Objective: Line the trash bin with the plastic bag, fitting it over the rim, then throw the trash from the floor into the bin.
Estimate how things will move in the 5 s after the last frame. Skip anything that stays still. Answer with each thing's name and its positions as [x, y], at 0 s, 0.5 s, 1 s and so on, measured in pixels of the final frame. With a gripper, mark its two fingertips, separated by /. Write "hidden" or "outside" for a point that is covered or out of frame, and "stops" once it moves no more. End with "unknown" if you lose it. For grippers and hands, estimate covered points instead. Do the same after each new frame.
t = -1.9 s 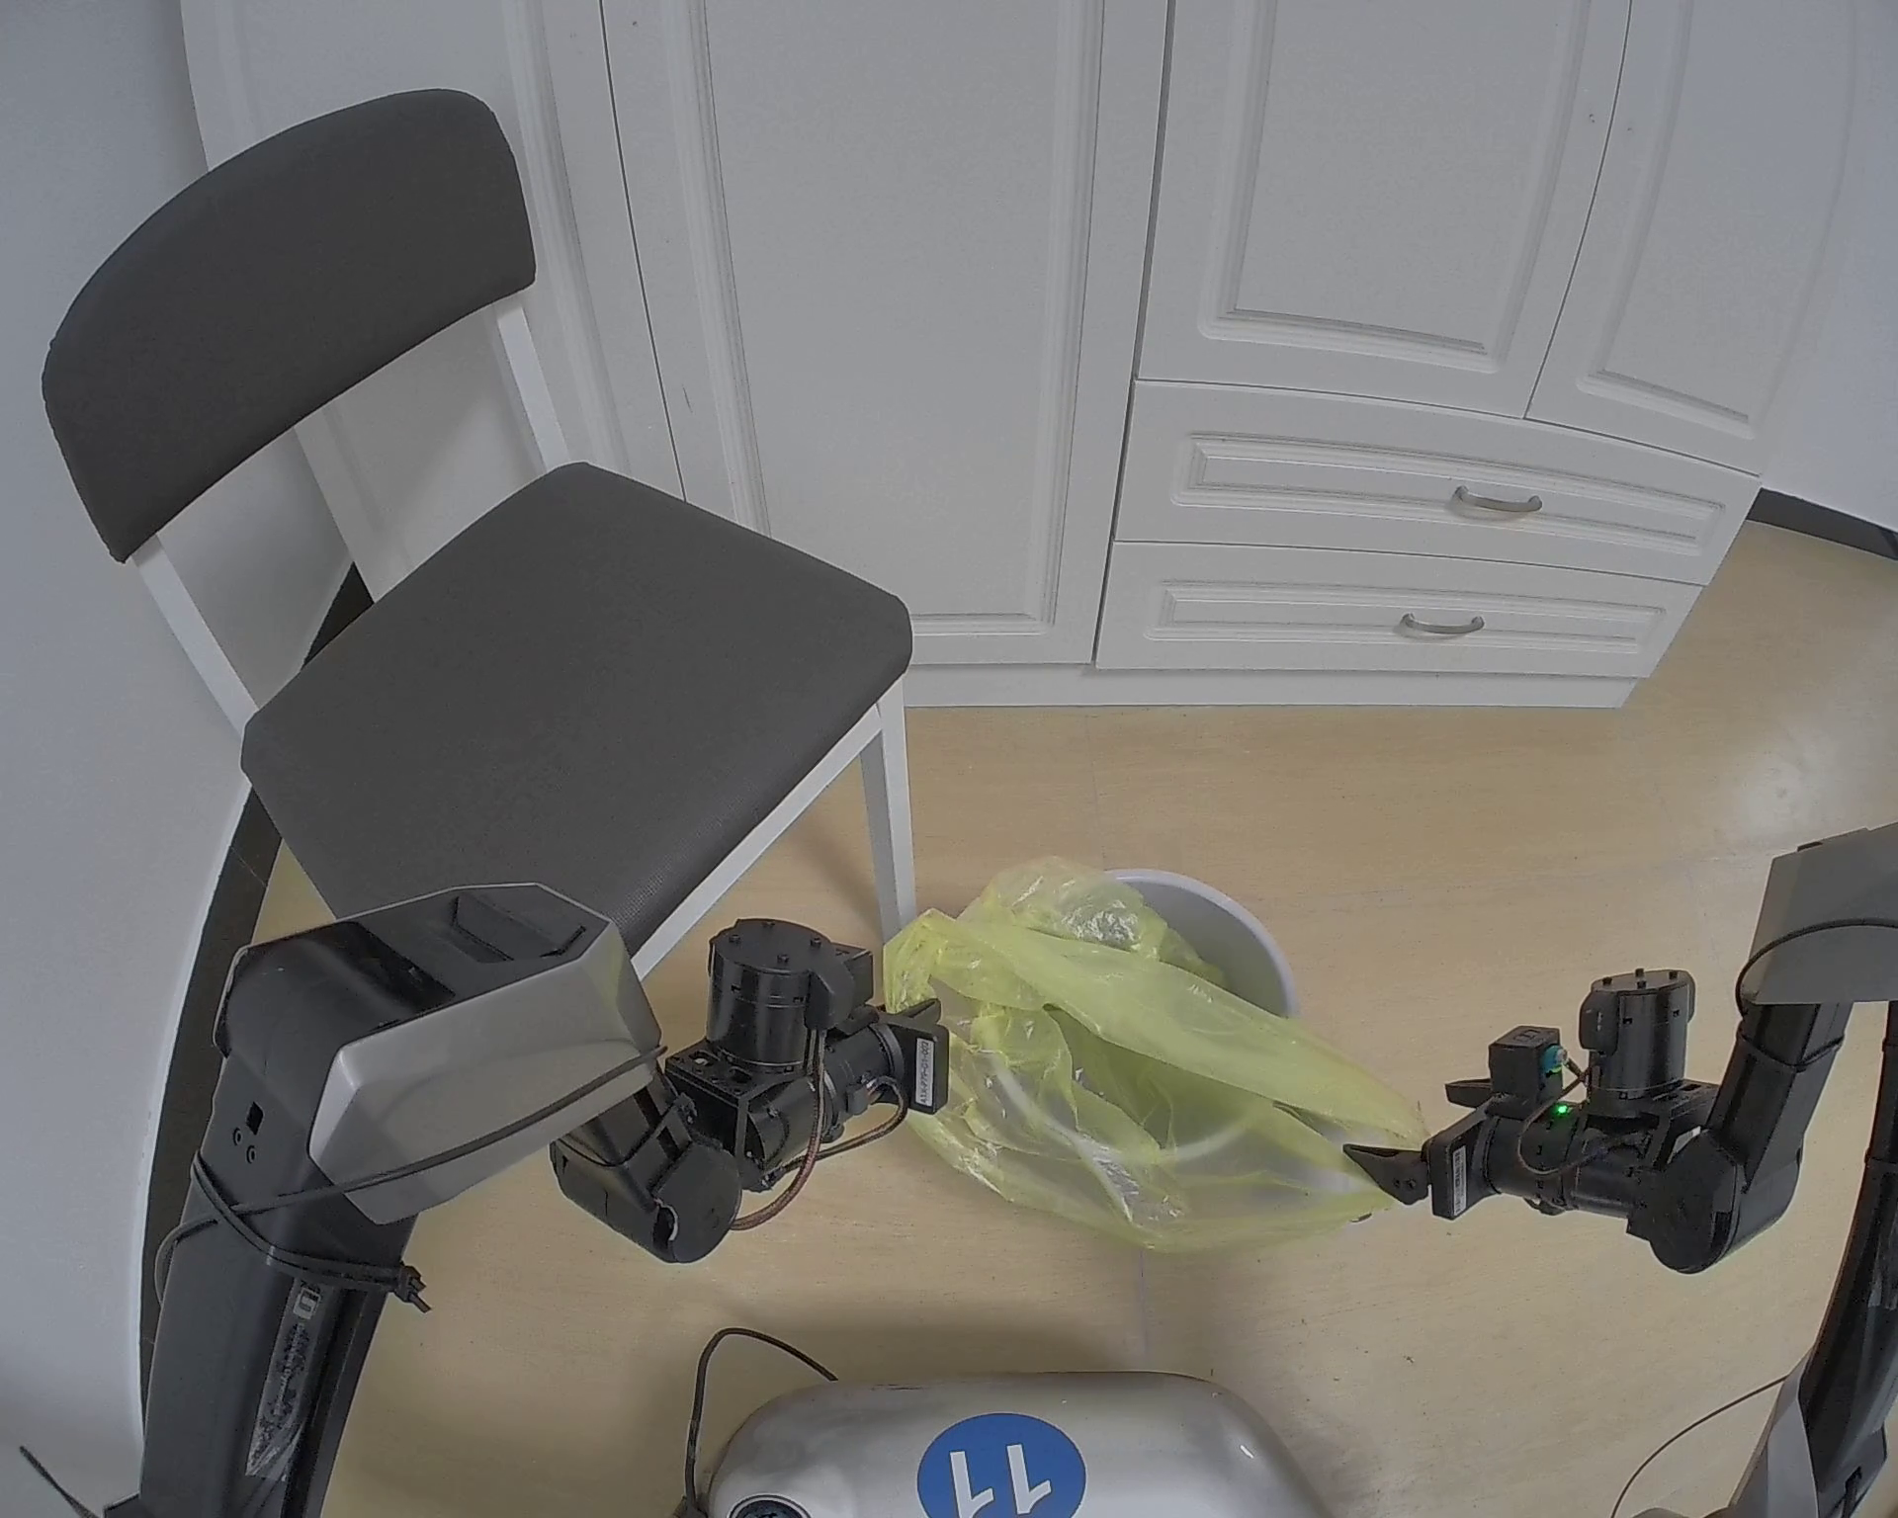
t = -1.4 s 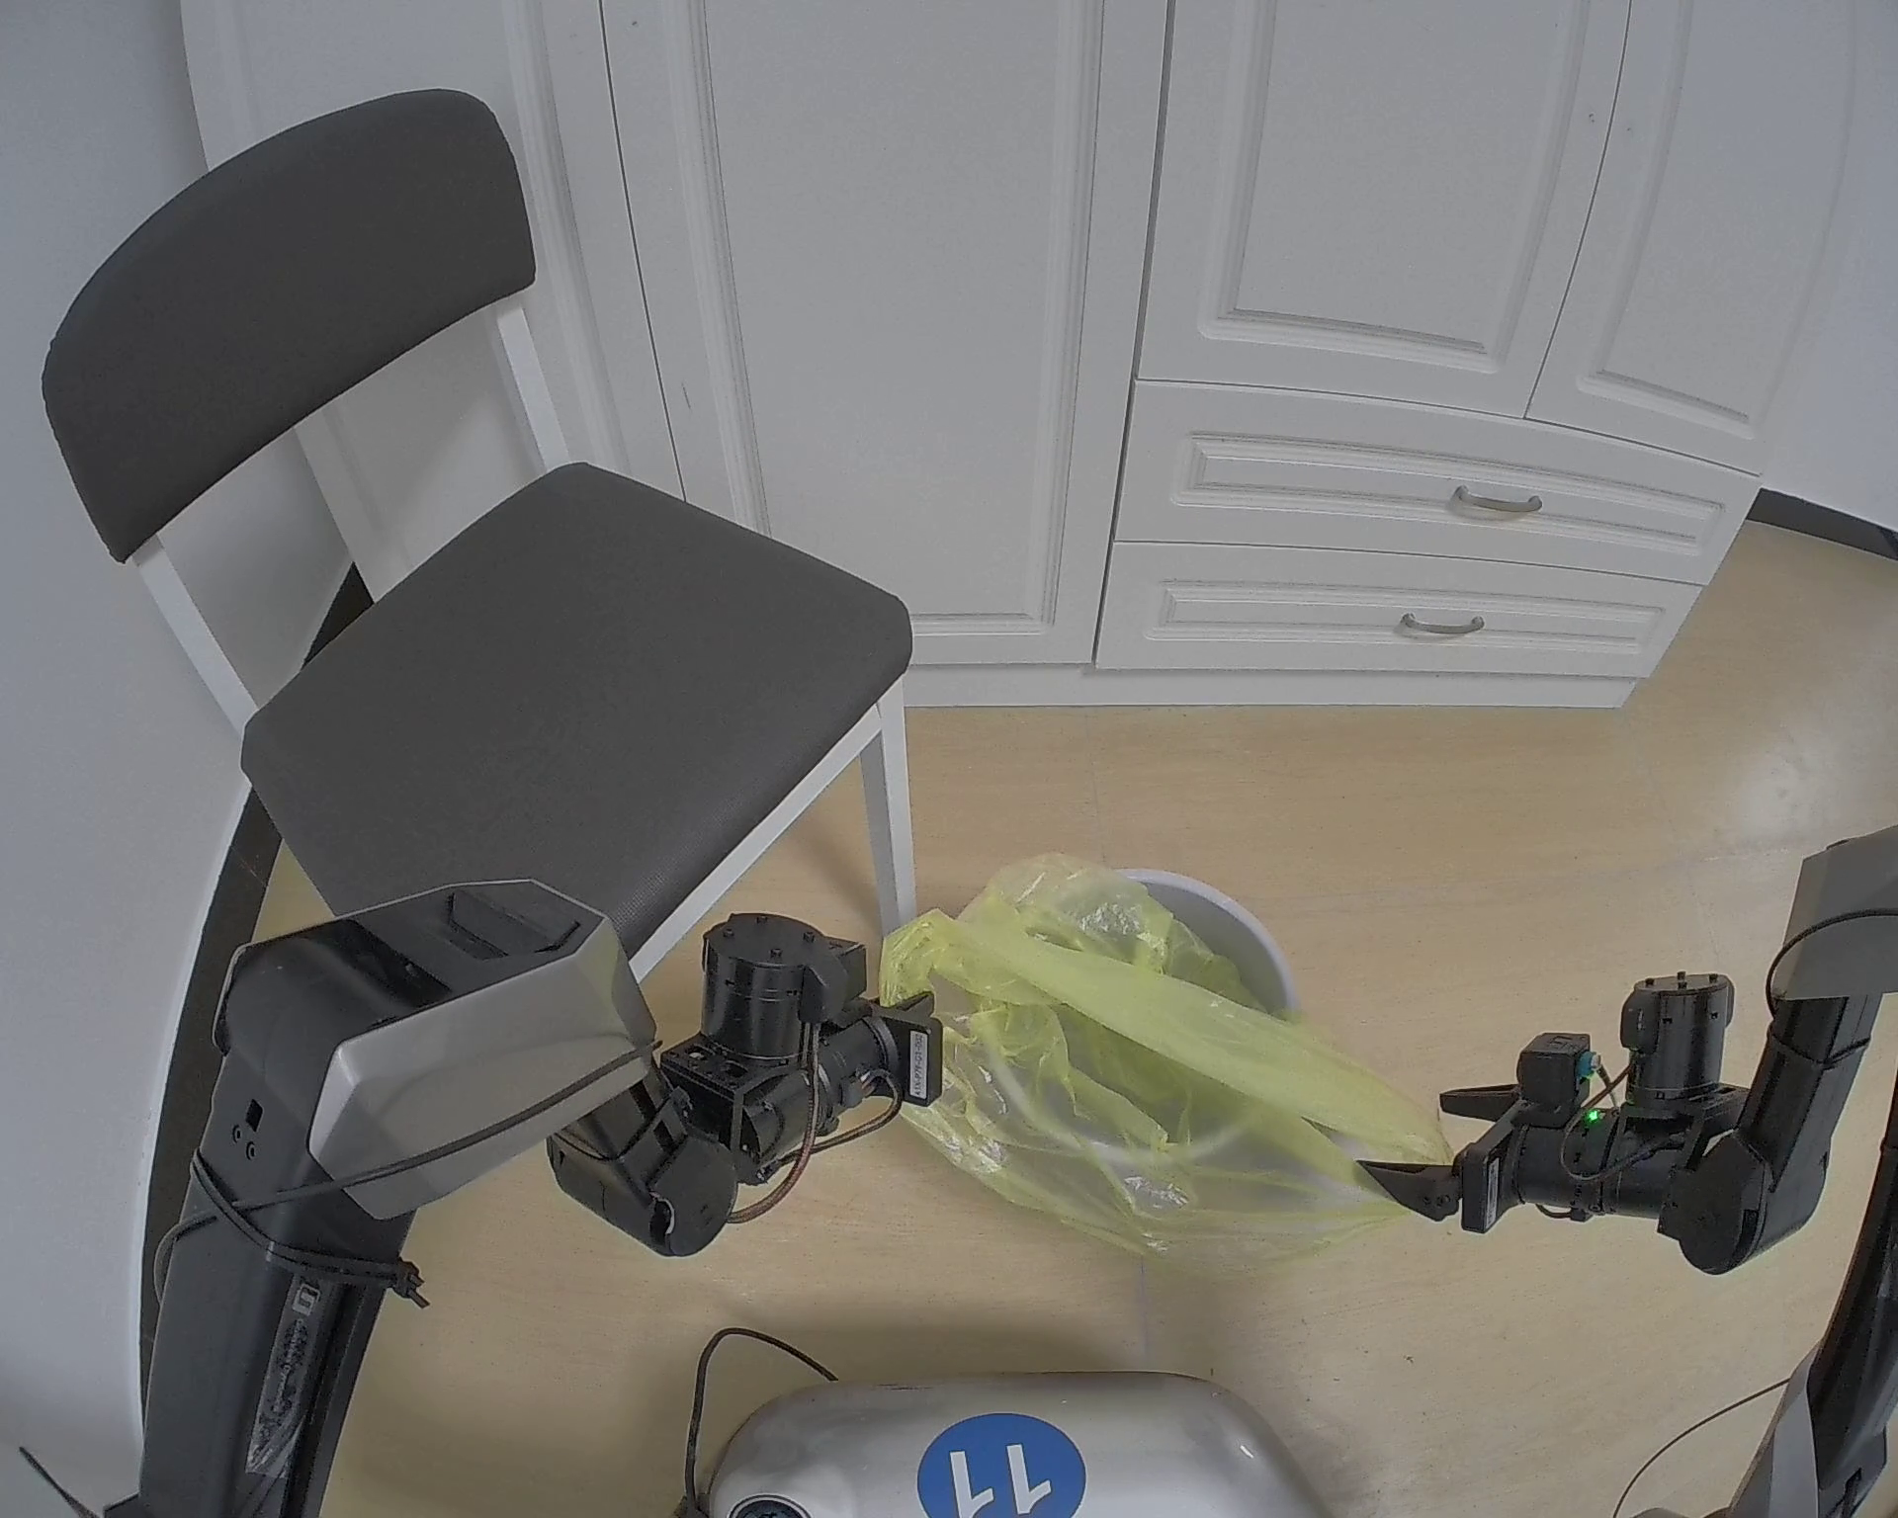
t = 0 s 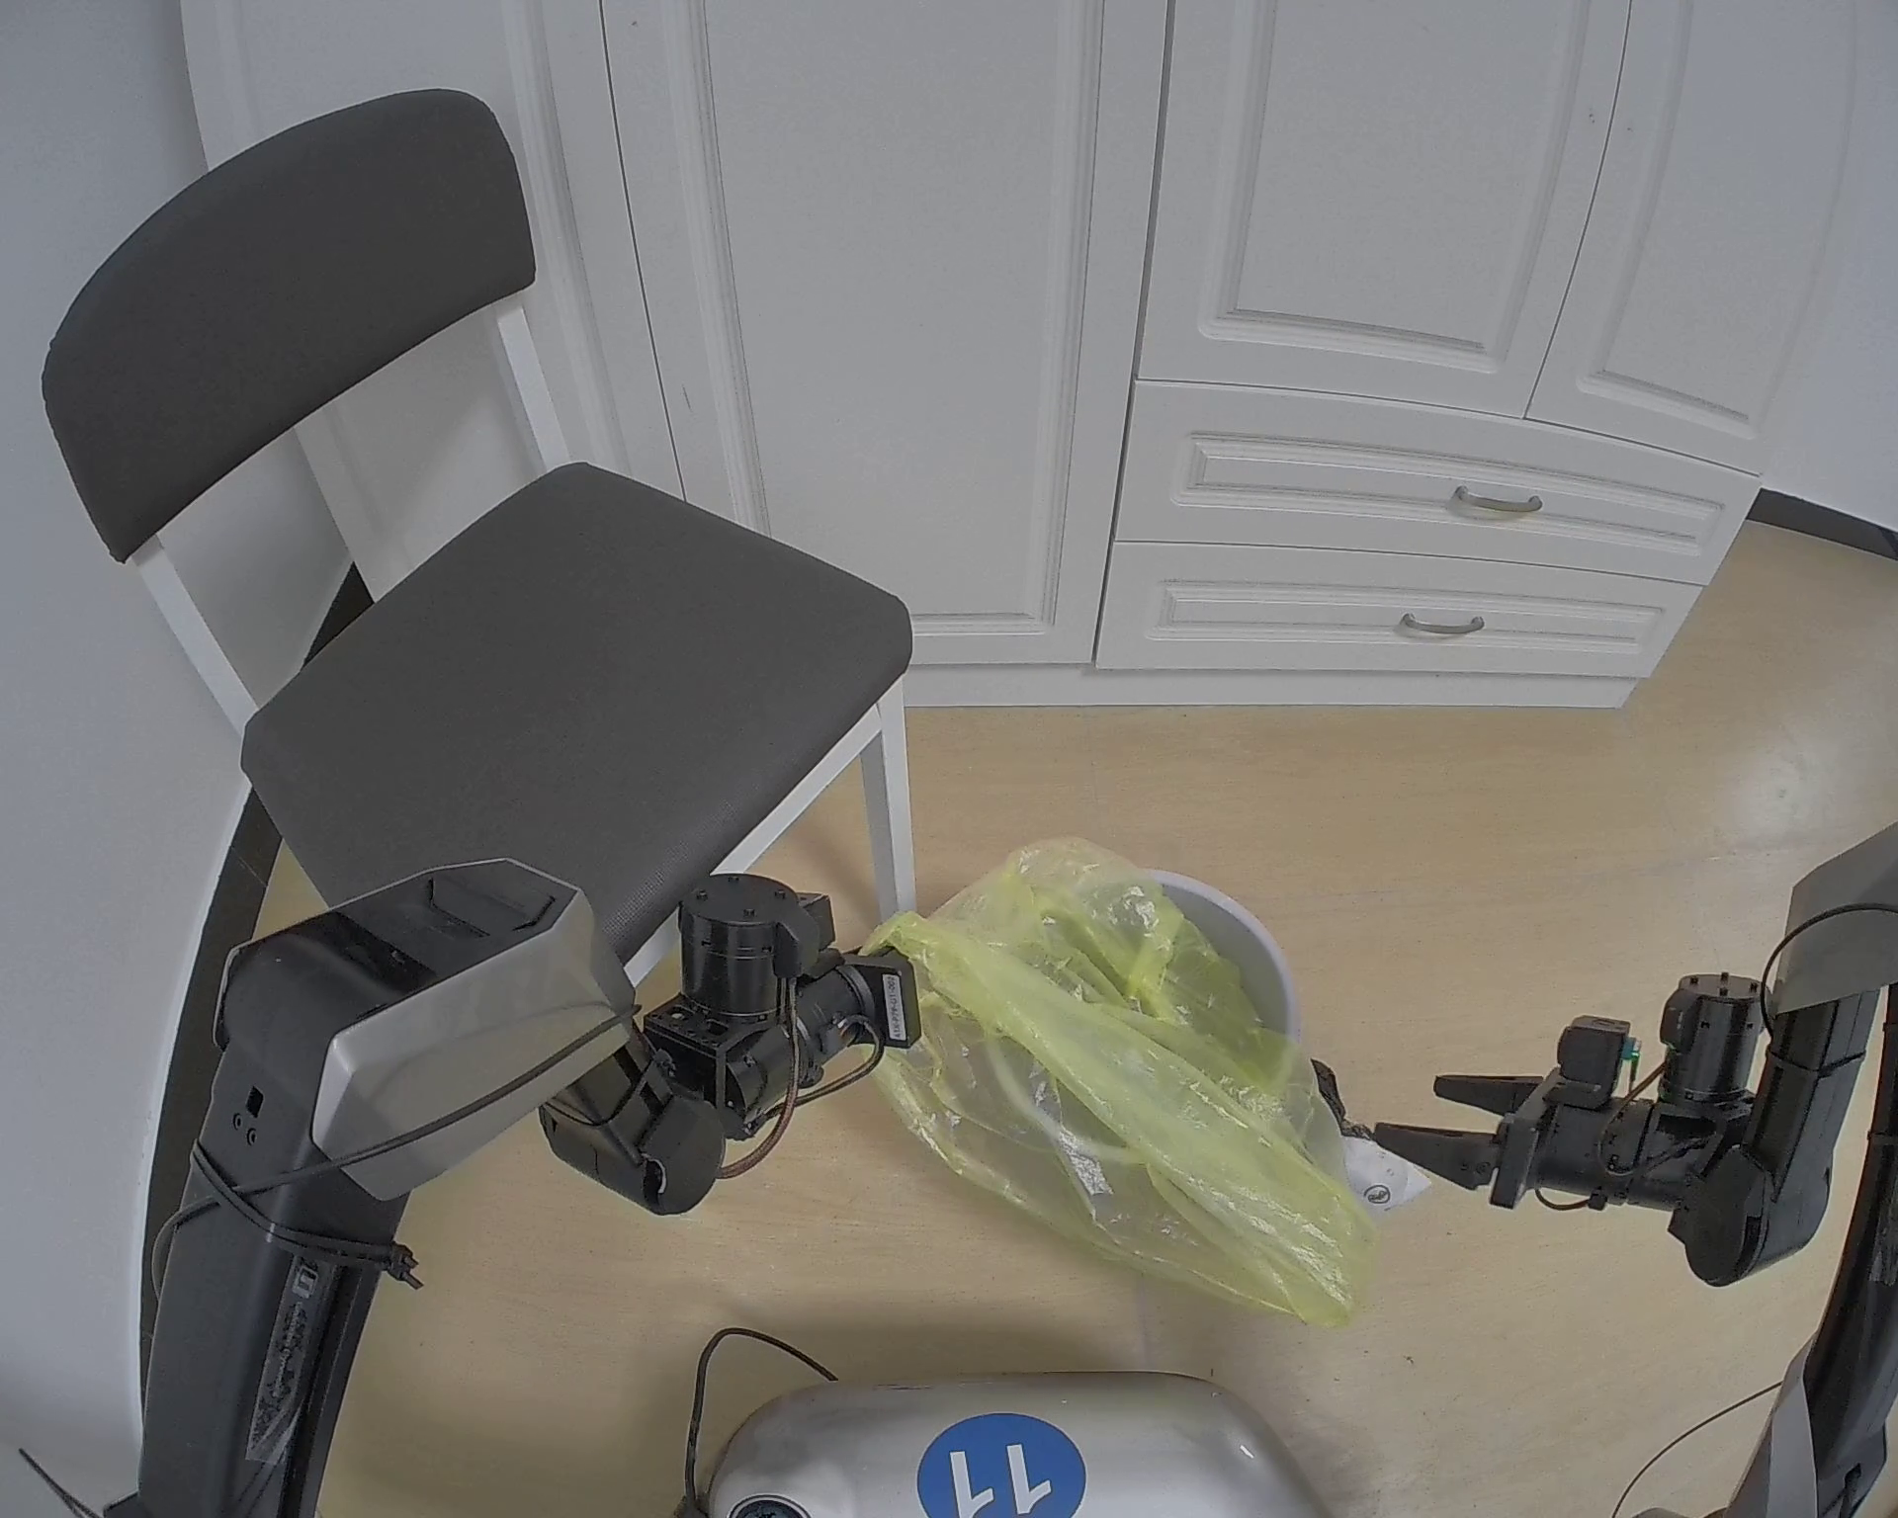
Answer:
robot's left gripper: [894, 954]/[901, 955] [990, 1003]/[997, 1003] [983, 1000]/[989, 1000] [966, 991]/[973, 991] [967, 1003]/[974, 1004] [968, 995]/[976, 995] [969, 978]/[976, 978] [975, 964]/[982, 964] stops
robot's right gripper: [1383, 1145]/[1437, 1098] [1257, 1105]/[1359, 1057] [1201, 1037]/[1316, 1008] [1121, 882]/[1230, 881] [1117, 930]/[1123, 931] [1146, 1040]/[1151, 1041] [1182, 1059]/[1188, 1059] [1212, 1040]/[1218, 1040] [1239, 988]/[1245, 987] [1210, 972]/[1336, 951] [1221, 1025]/[1348, 964]

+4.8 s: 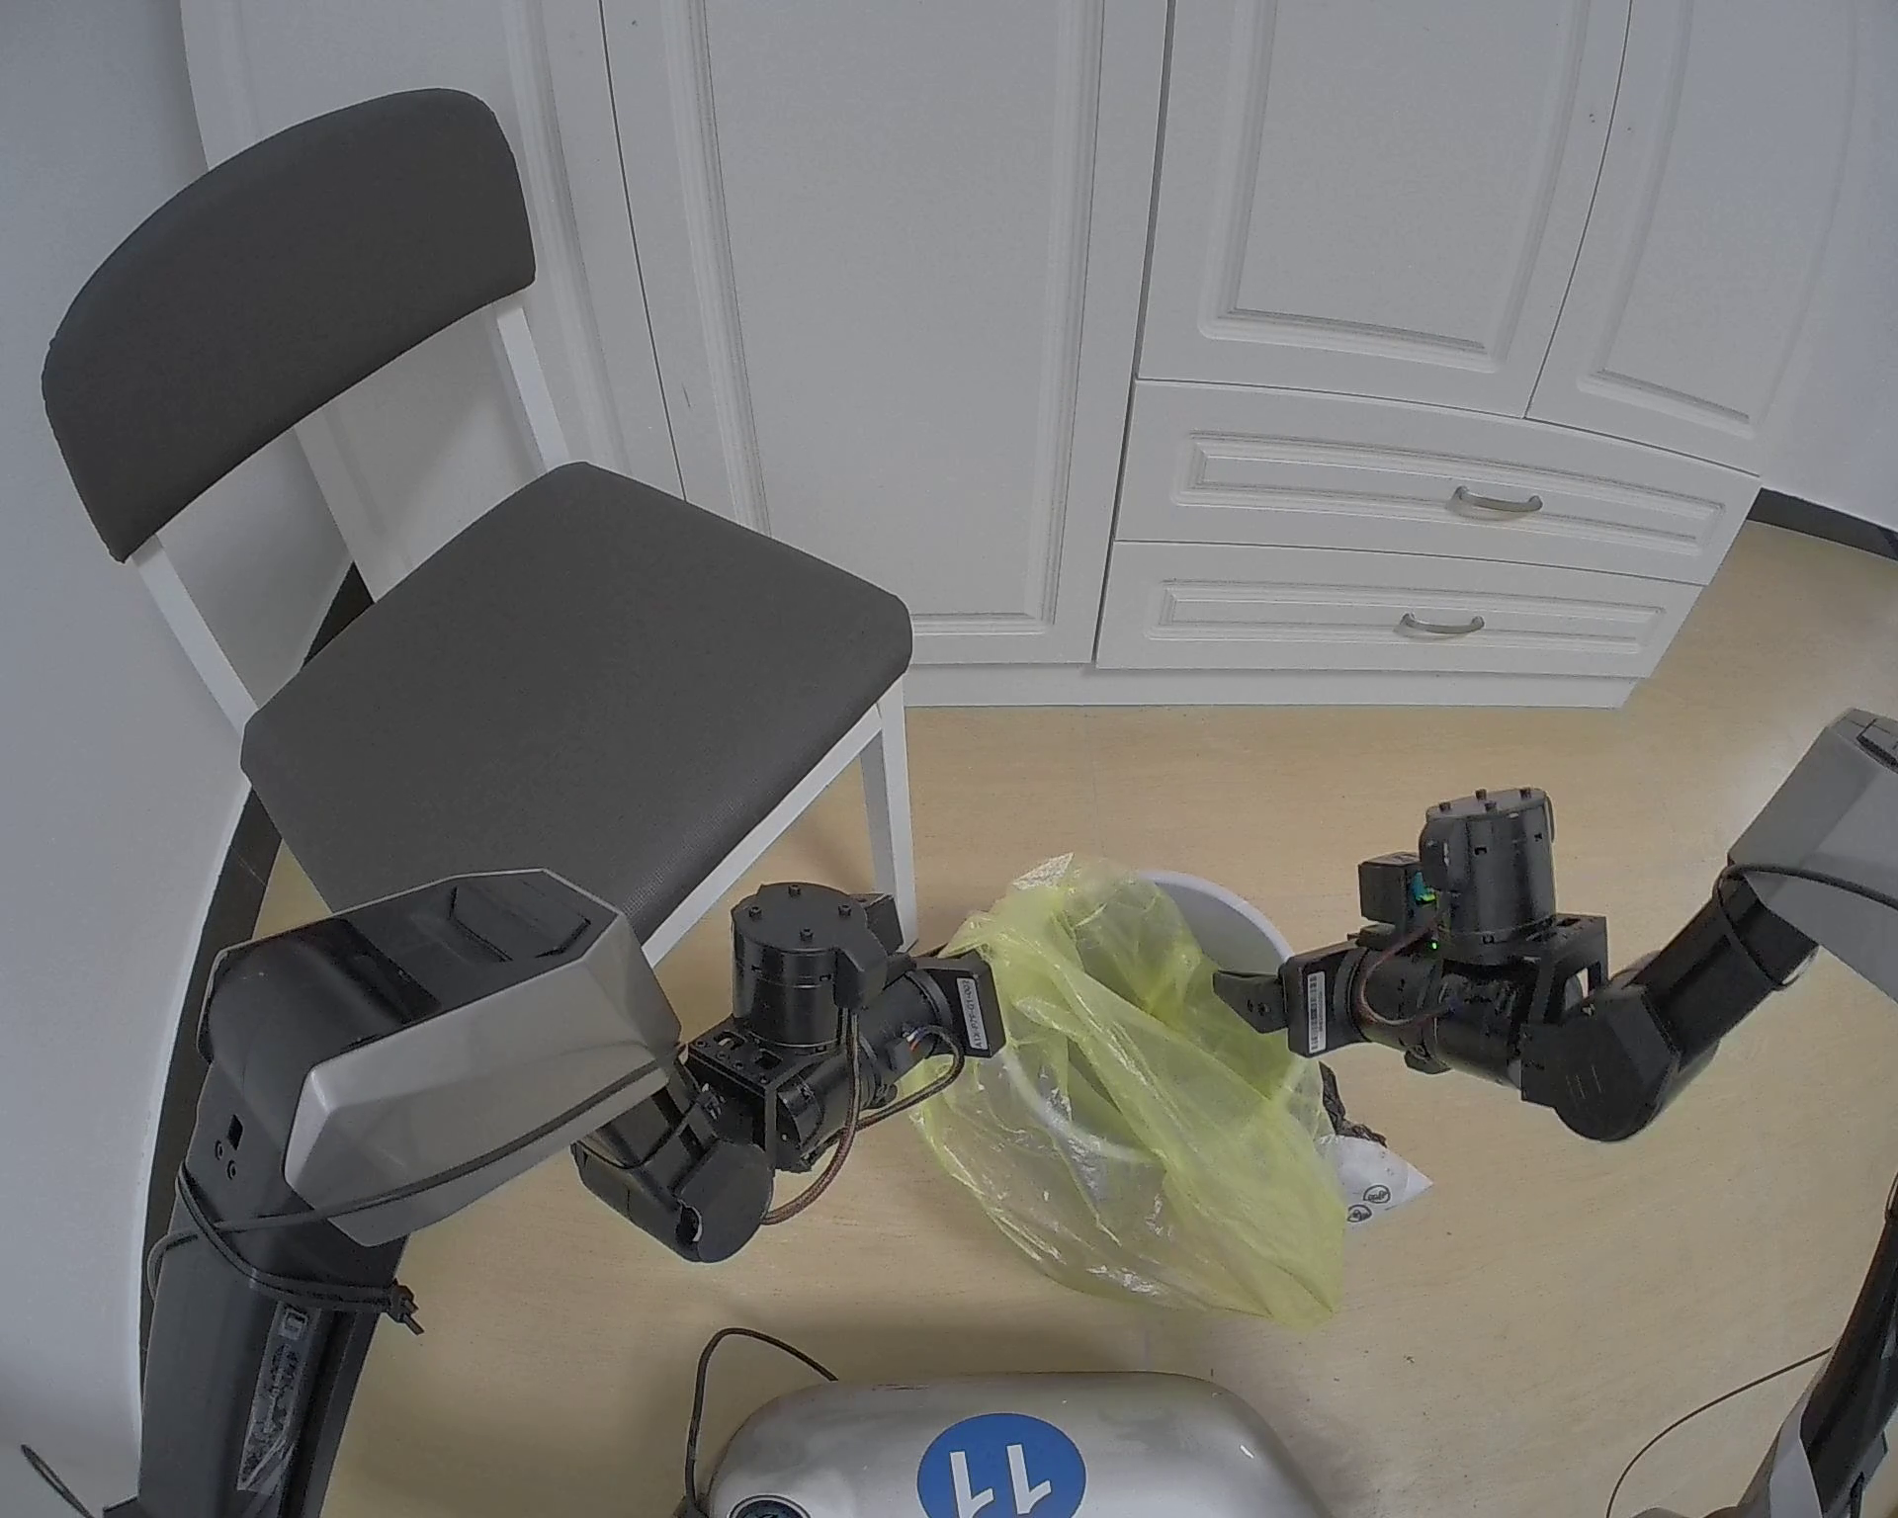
yellow plastic bag: [1130, 1097] [1121, 1094] [1119, 1096] [1121, 1097] [1149, 1085] [1184, 1065] [1192, 1059] [1183, 1054] [1174, 1050] [1196, 1035] [1209, 1030]
robot's left gripper: [979, 951]/[986, 951] [921, 949]/[1046, 953] [915, 944]/[1047, 948] [914, 946]/[1046, 953] [903, 953]/[1036, 970] [905, 957]/[1038, 976] [904, 939]/[1036, 952] [893, 925]/[1020, 931] [871, 932]/[999, 934] [879, 928]/[1011, 936] [894, 950]/[1027, 962]
robot's right gripper: [1223, 980]/[1350, 944] [1171, 1131]/[1295, 1039] [1126, 1181]/[1245, 1091] [1191, 1105]/[1197, 1101] [1240, 995]/[1246, 992] [1248, 908]/[1253, 909] [1299, 927]/[1305, 927] [1331, 946]/[1337, 946] [1305, 903]/[1311, 903] [1307, 901]/[1312, 902] [1322, 905]/[1334, 909]

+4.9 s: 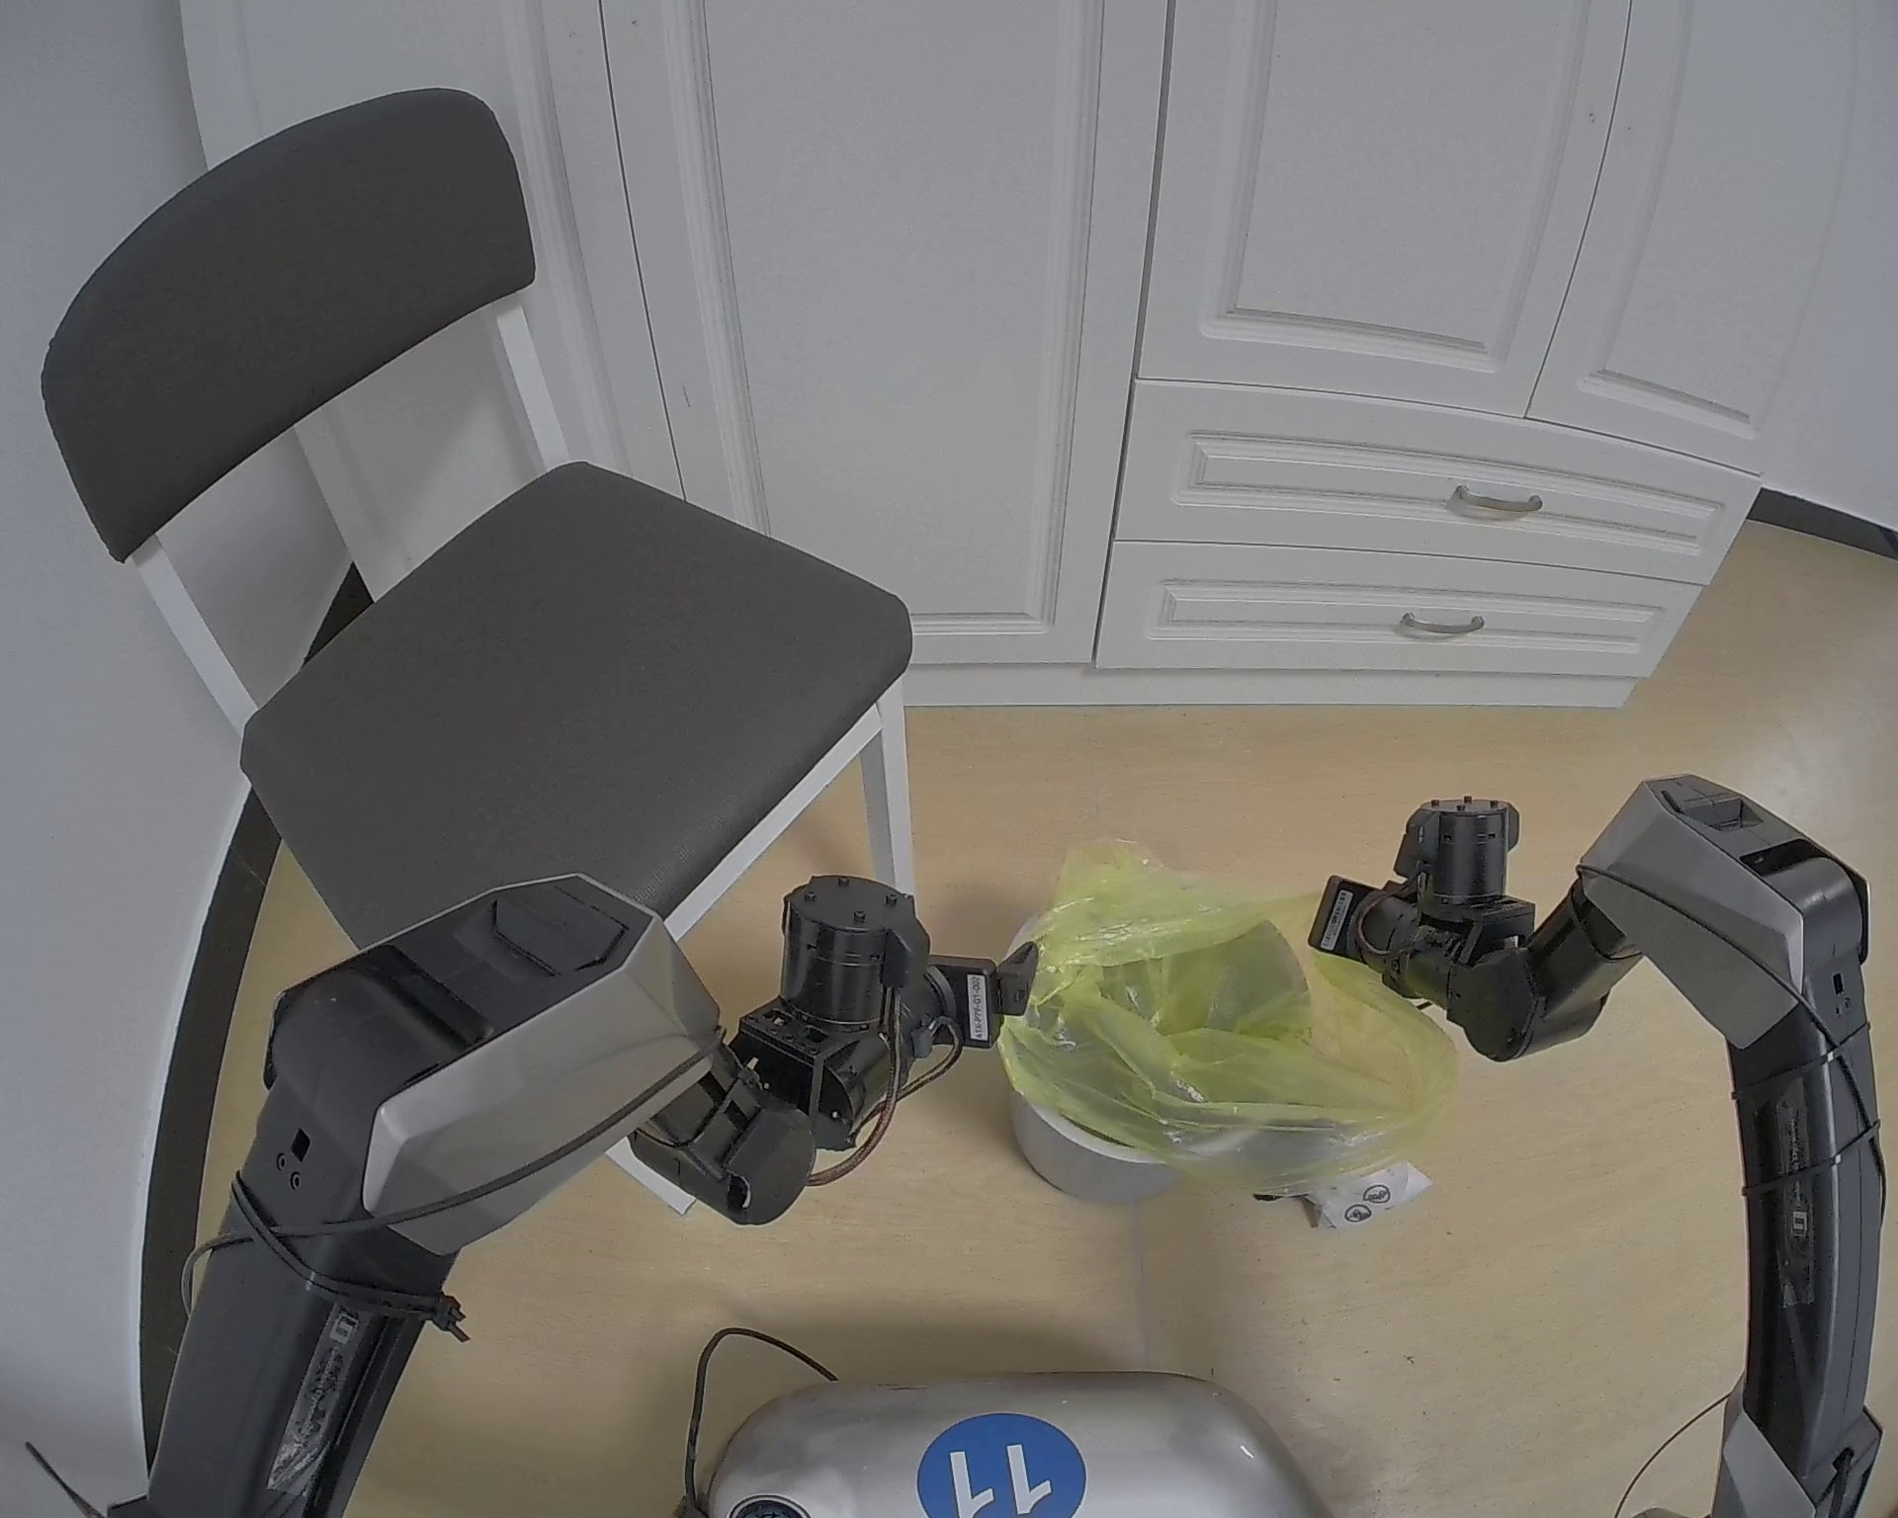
yellow plastic bag: [1213, 1023] [1195, 1059] [1177, 1074] [1171, 1079] [1173, 1068] [1178, 1042] [1183, 1015] [1179, 996] [1161, 989] [1145, 996] [1131, 1024]
robot's left gripper: [892, 946]/[1026, 957] [879, 958]/[1014, 983] [867, 965]/[1005, 1005] [913, 955]/[1046, 1023] [976, 929]/[1097, 1006] [922, 876]/[1043, 938] [900, 828]/[1025, 873] [839, 860]/[961, 882] [851, 876]/[970, 890] [836, 881]/[956, 891] [834, 881]/[963, 900]
robot's right gripper: [1327, 905]/[1331, 906] [1292, 885]/[1390, 909] [1265, 984]/[1376, 951] [1268, 964]/[1381, 939] [1278, 965]/[1389, 942] [1321, 957]/[1432, 931] [1302, 896]/[1409, 903] [1263, 854]/[1354, 894] [1261, 859]/[1349, 900] [1284, 882]/[1376, 923] [1307, 897]/[1413, 912]

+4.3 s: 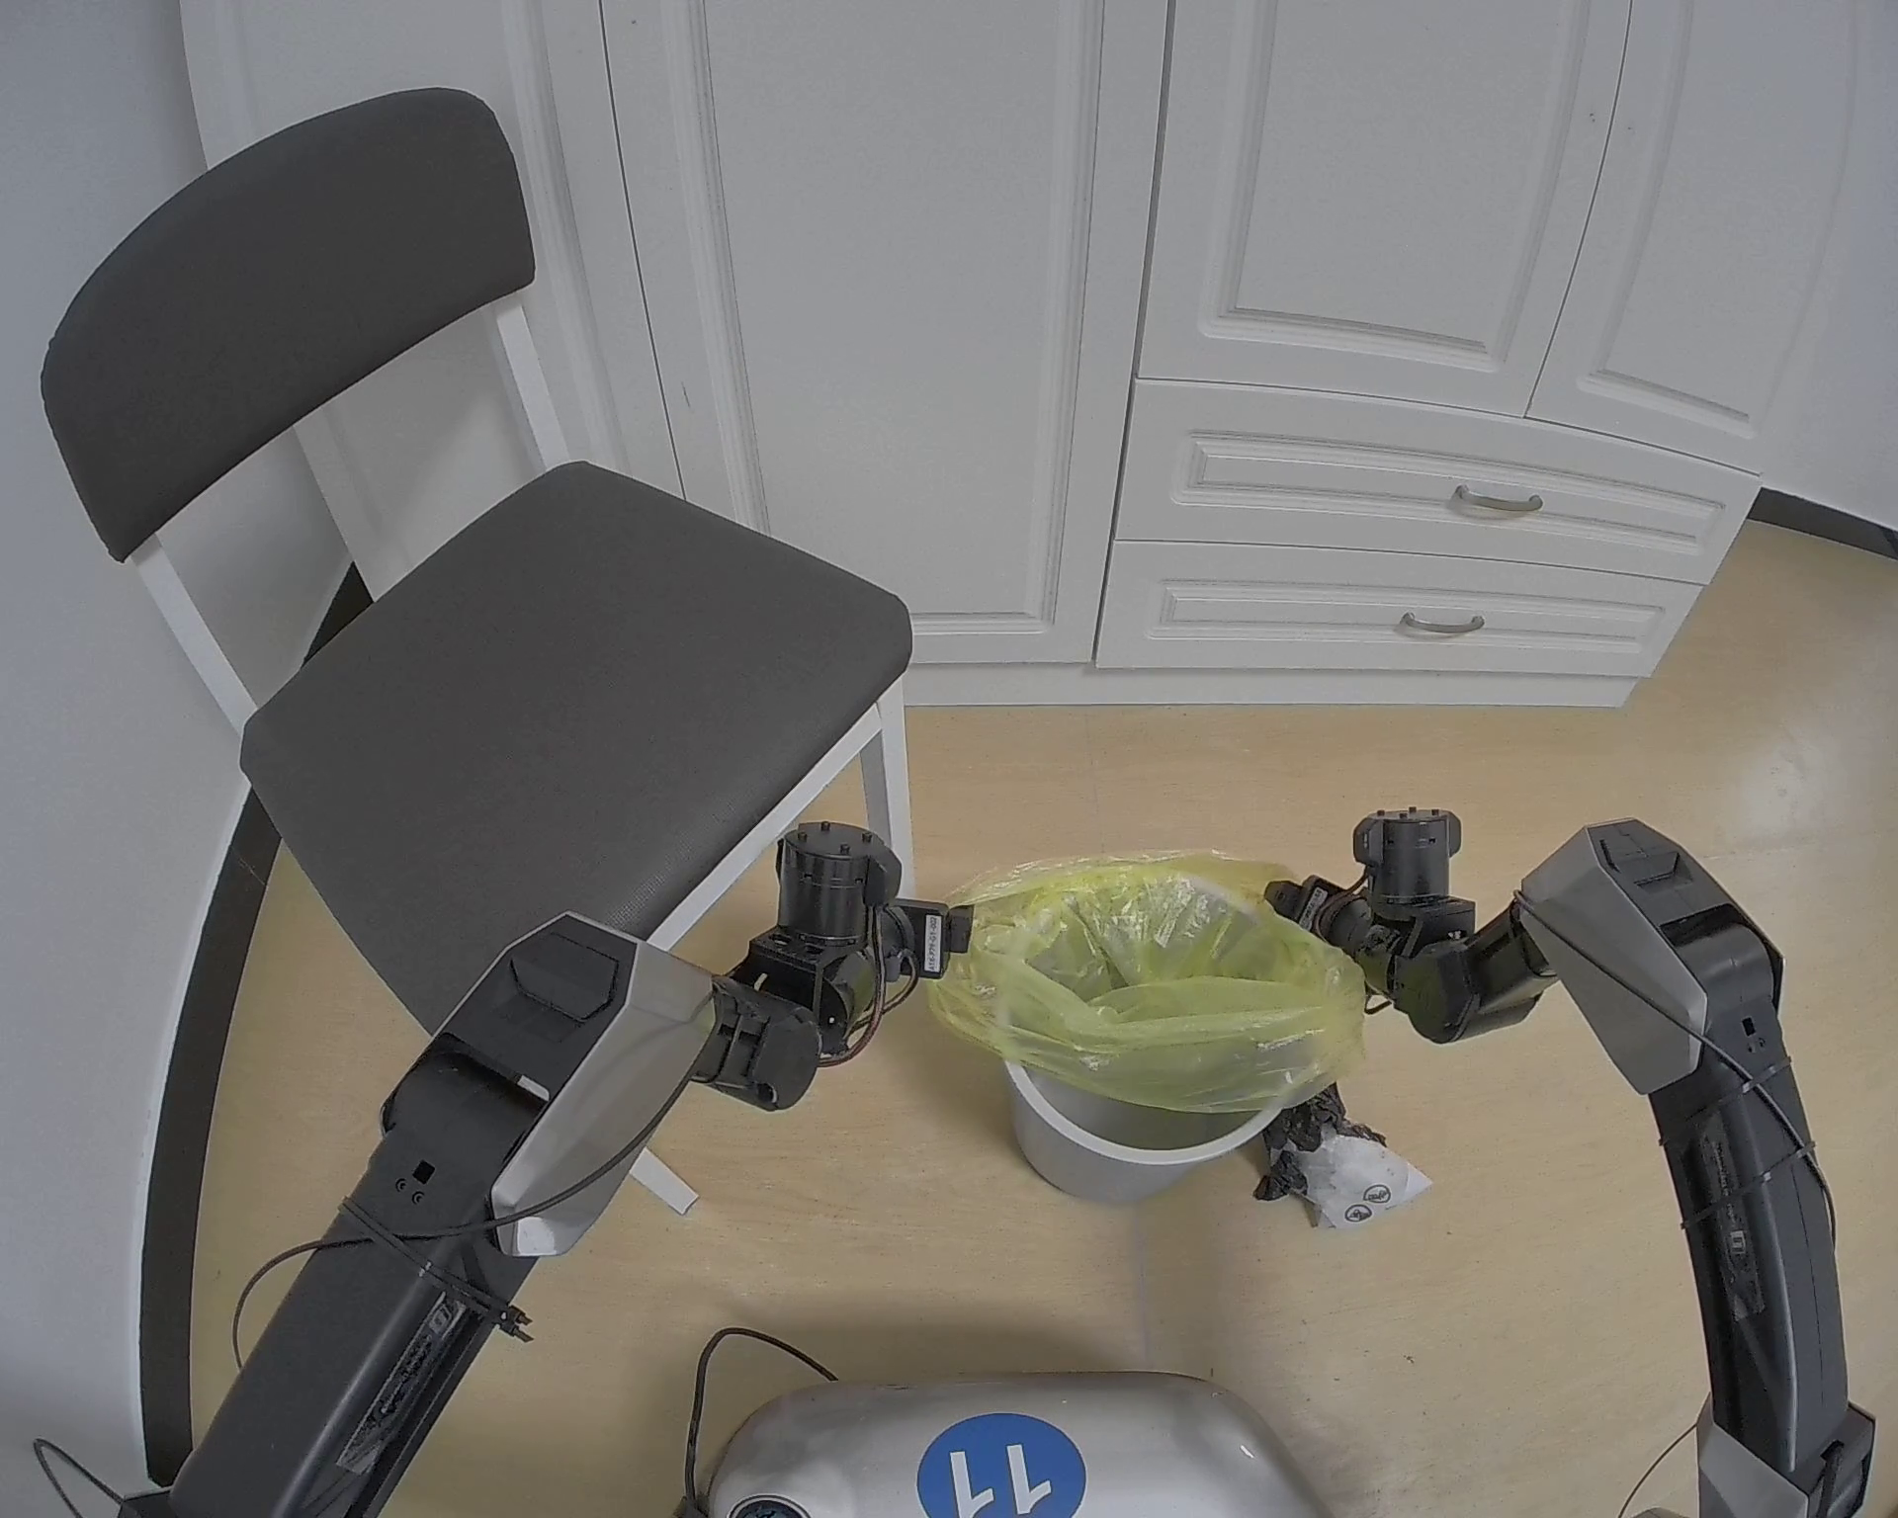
yellow plastic bag: [1151, 984] [1137, 1013] [1123, 1041] [1116, 1057] [1120, 1052] [1123, 1050] [1160, 1042] [1189, 1035] [1183, 1035] [1166, 1026] [1171, 1018]
robot's left gripper: [843, 892]/[961, 905] [833, 883]/[958, 898] [842, 936]/[974, 965] [867, 979]/[1001, 1021] [852, 974]/[985, 1010] [847, 946]/[986, 975] [844, 929]/[984, 957] [858, 909]/[996, 935] [917, 899]/[1052, 934] [919, 850]/[1046, 877] [932, 919]/[1058, 956]
robot's right gripper: [1274, 891]/[1364, 932] [1294, 884]/[1394, 913] [1312, 943]/[1419, 931] [1280, 954]/[1378, 938] [1366, 928]/[1449, 931] [1218, 1002]/[1345, 969] [1357, 977]/[1468, 945] [1352, 979]/[1455, 966] [1347, 944]/[1450, 942] [1266, 862]/[1367, 882] [1226, 834]/[1317, 873]

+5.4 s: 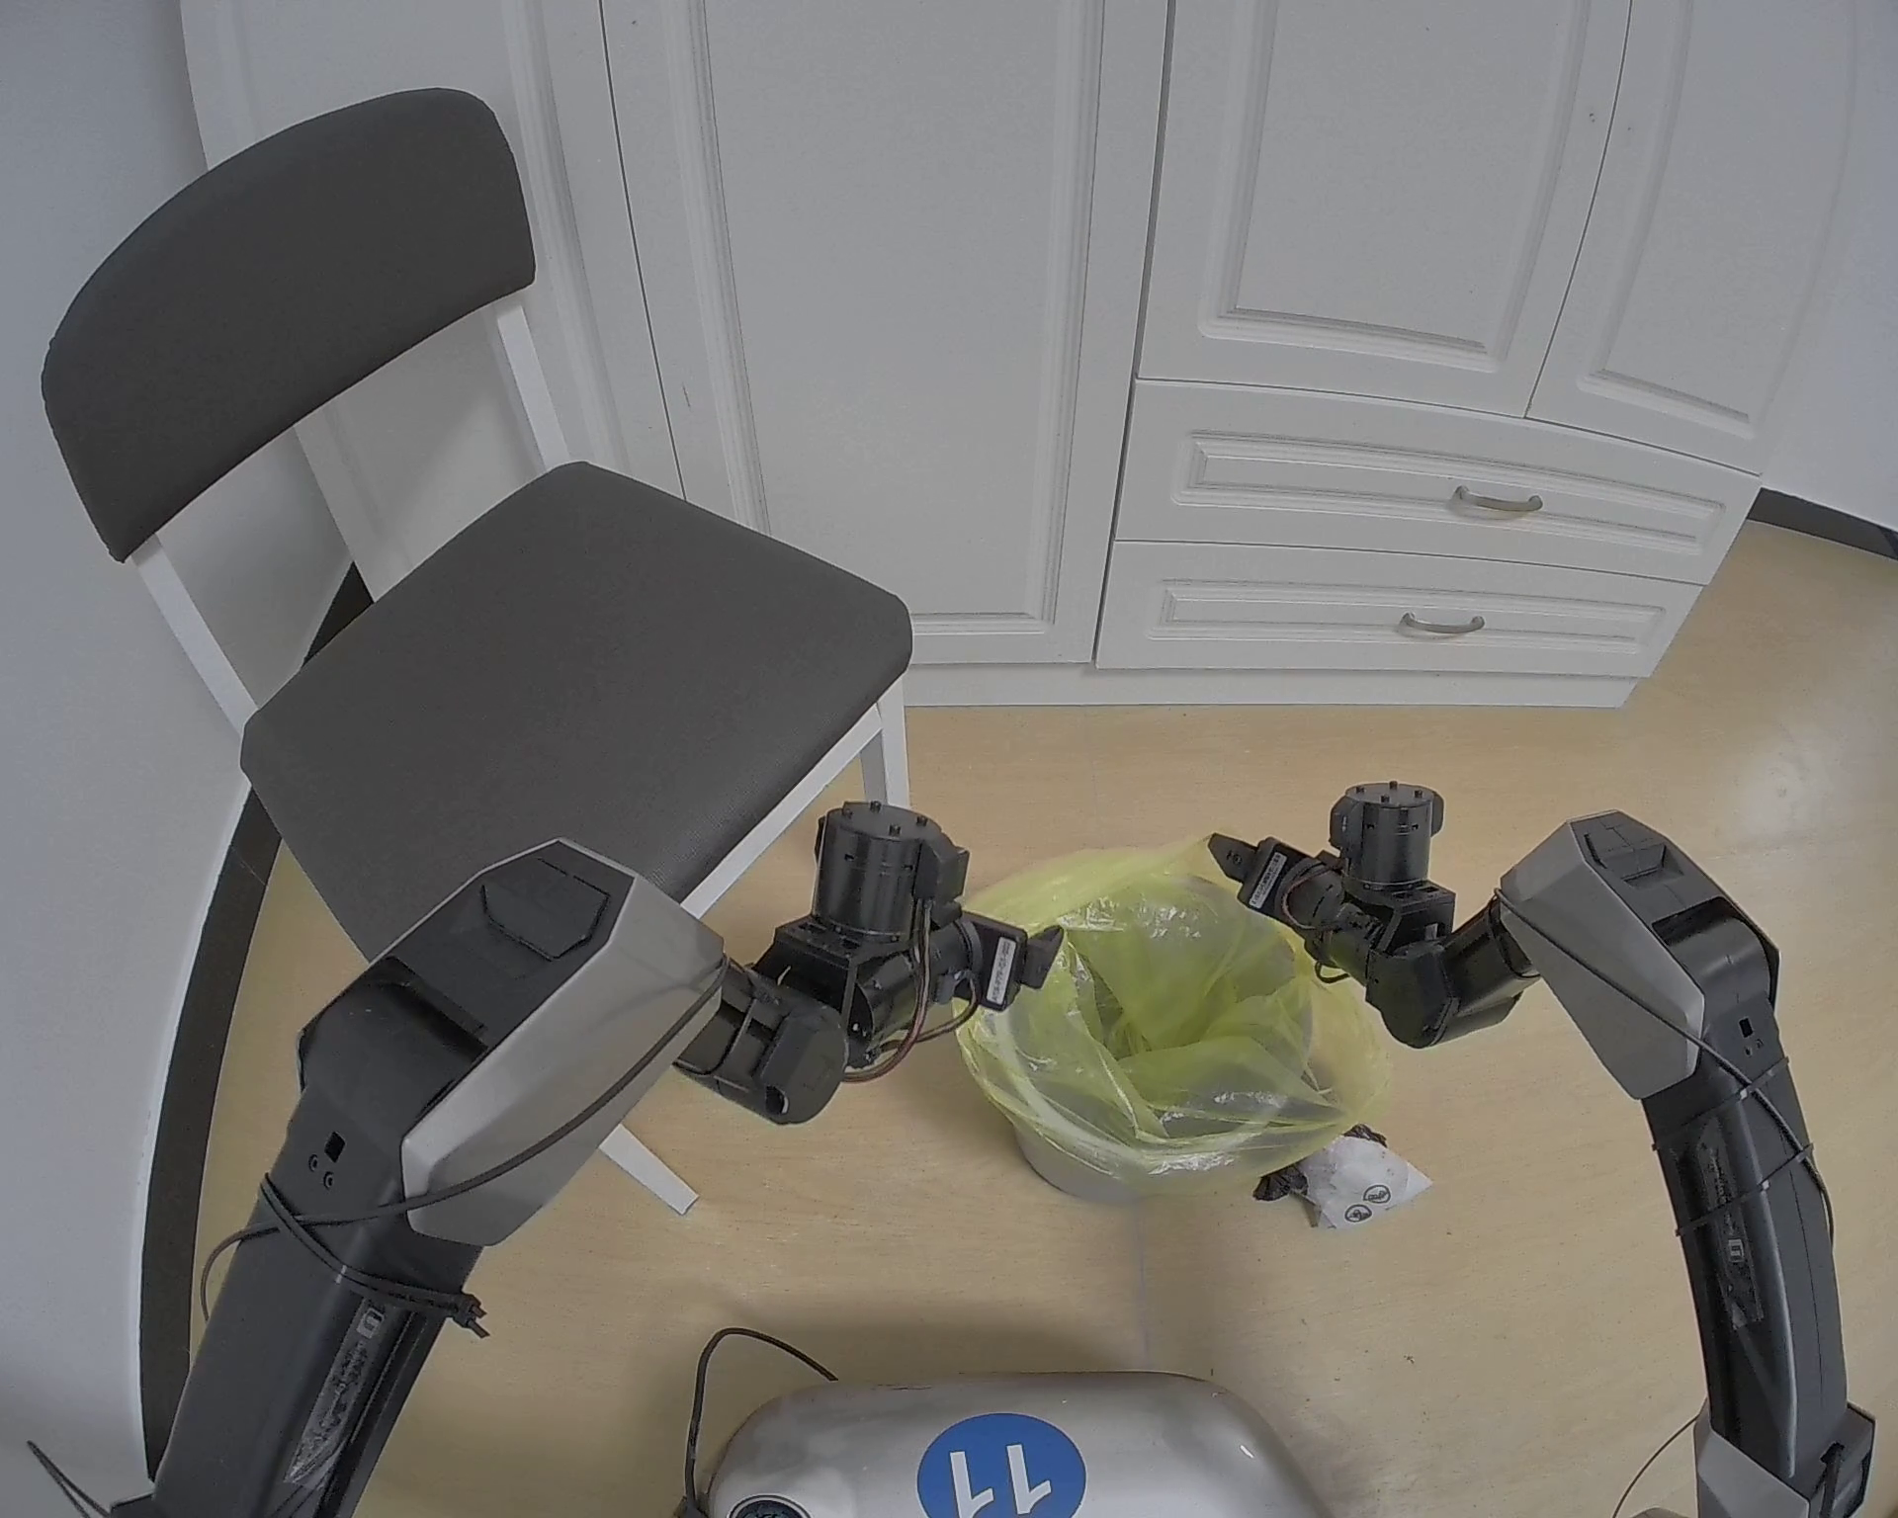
yellow plastic bag: [1171, 1020] [1154, 1005] [1146, 1018] [1141, 1025] [1141, 1023] [1141, 1028] [1133, 1038] [1127, 1045] [1121, 1053] [1110, 1051] [1103, 1048]
robot's left gripper: [926, 895]/[1050, 935] [860, 889]/[976, 916] [836, 925]/[950, 951] [812, 971]/[930, 1003] [851, 922]/[981, 961] [934, 929]/[1068, 976] [1003, 976]/[1132, 1030] [944, 1057]/[1068, 1122] [921, 1100]/[1045, 1168] [938, 1101]/[1063, 1161] [938, 1098]/[1065, 1158]
robot's right gripper: [1217, 843]/[1306, 883] [1231, 825]/[1315, 871] [1255, 858]/[1337, 904] [1301, 882]/[1390, 920] [1336, 902]/[1439, 901] [1317, 1039]/[1414, 1019] [1309, 1087]/[1404, 1065] [1320, 1119]/[1410, 1079] [1306, 1057]/[1400, 1028] [1175, 982]/[1289, 986] [1239, 1055]/[1353, 1014]

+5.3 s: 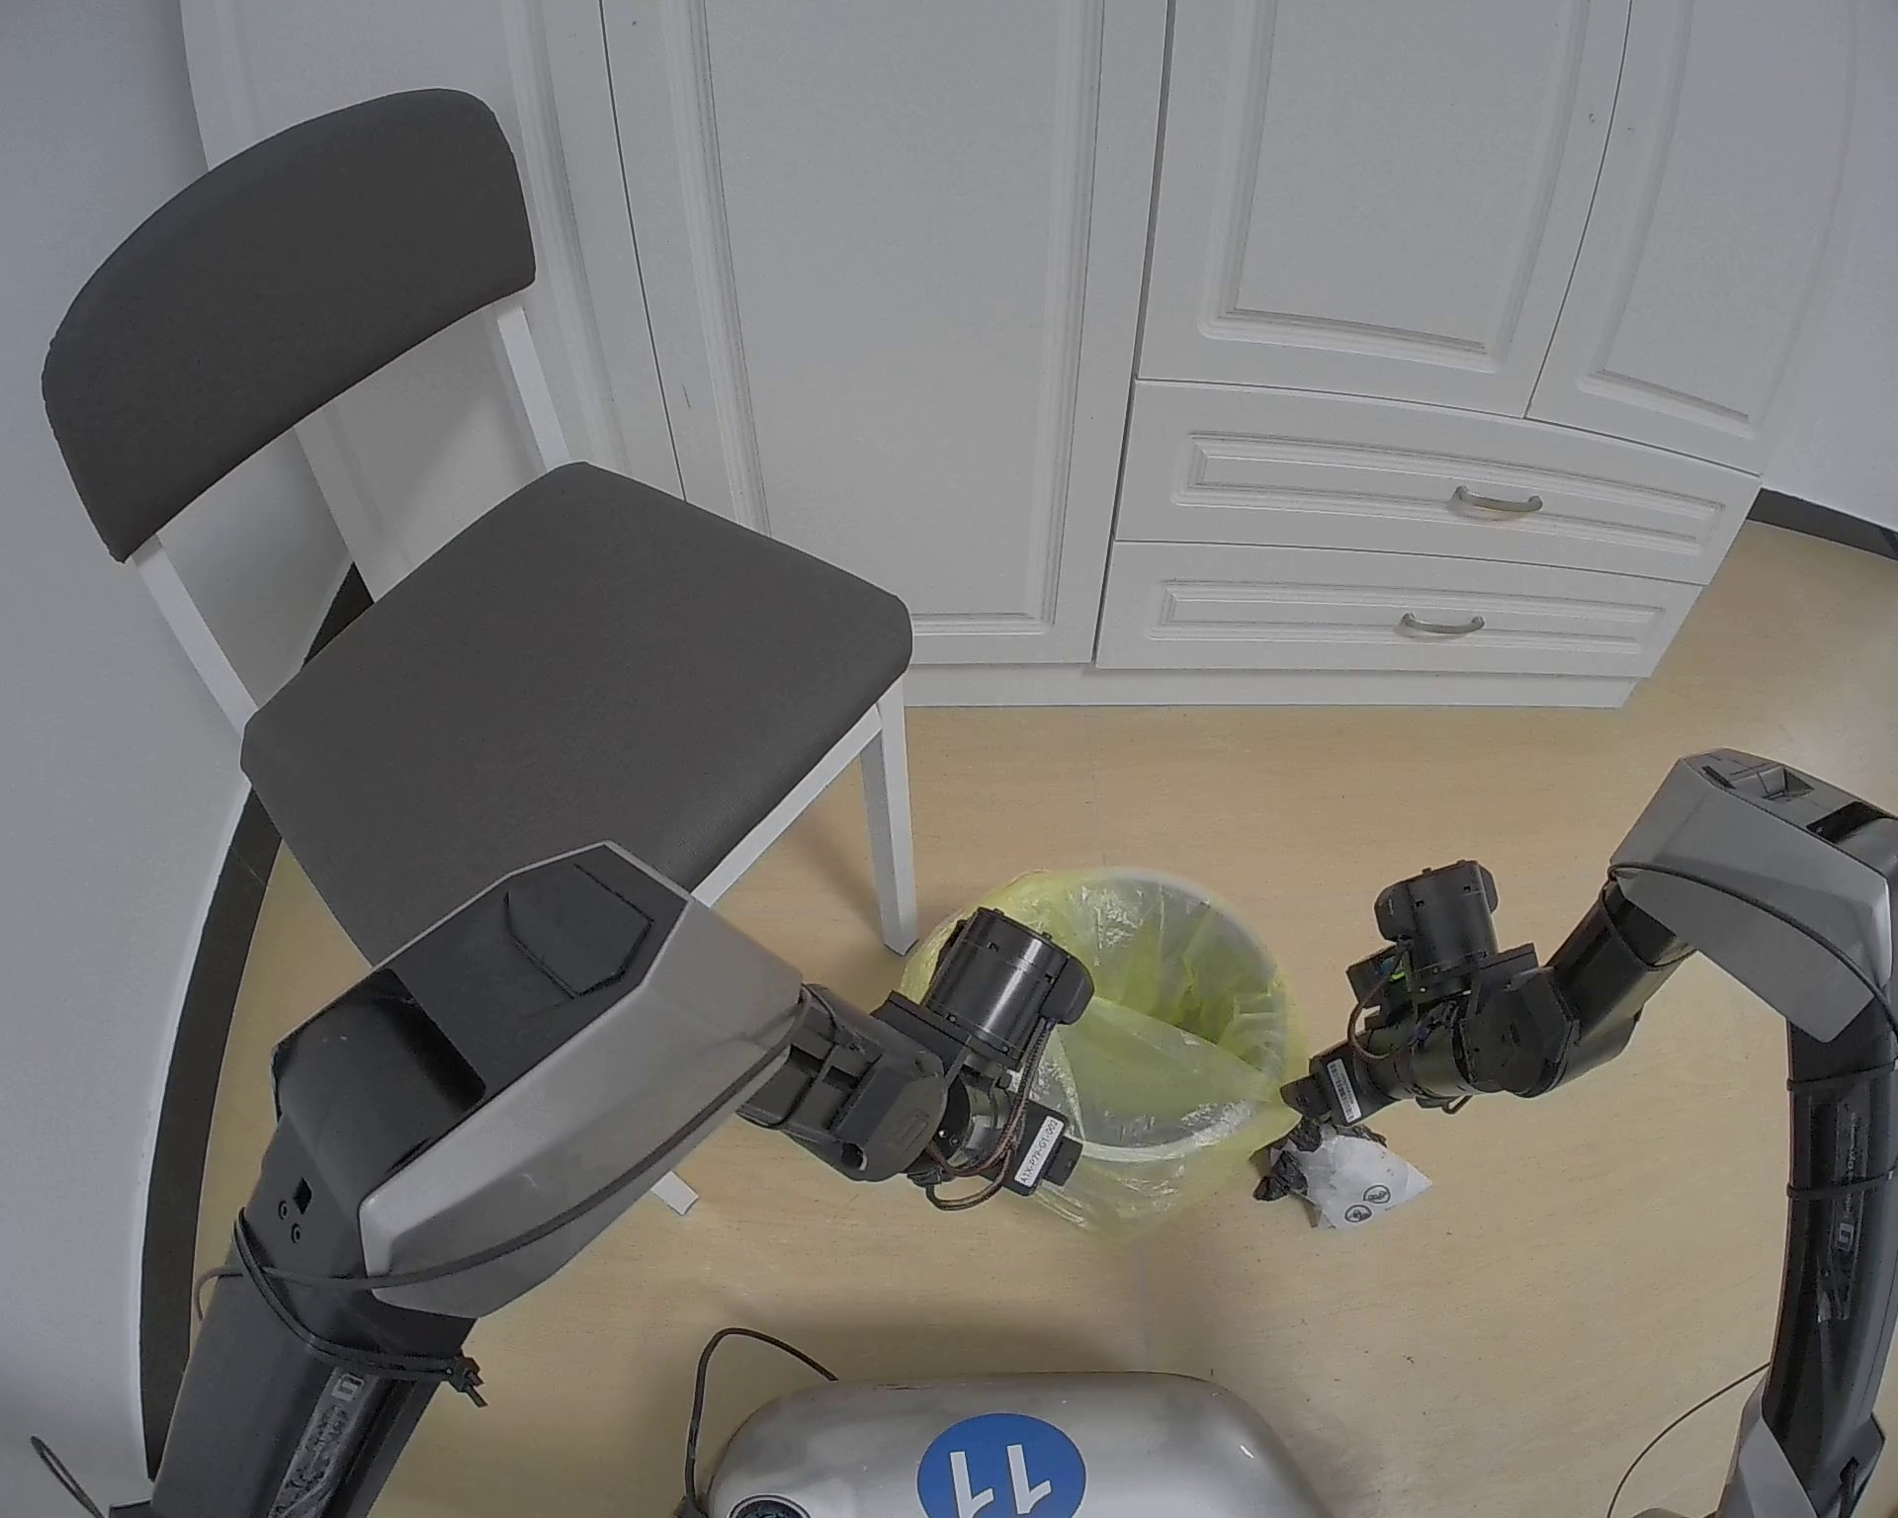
robot's left gripper: [926, 1096]/[1054, 1157] [891, 1055]/[1024, 1106] [952, 966]/[1085, 1014] [935, 999]/[1056, 1054] [885, 985]/[1007, 1037] [835, 979]/[963, 1024] [781, 982]/[907, 1023] [817, 1008]/[936, 1046] [835, 1031]/[950, 1065] [791, 1035]/[915, 1068] [725, 1057]/[867, 1102]
robot's right gripper: [1291, 1093]/[1397, 1035] [1271, 1135]/[1374, 1079] [1222, 1191]/[1325, 1127] [1128, 1263]/[1235, 1185] [1132, 1252]/[1238, 1173] [1195, 1129]/[1304, 1065] [1217, 1100]/[1325, 1044] [1234, 1082]/[1343, 1029] [1290, 1030]/[1396, 988] [1319, 1055]/[1422, 1016] [1374, 1087]/[1471, 1056]

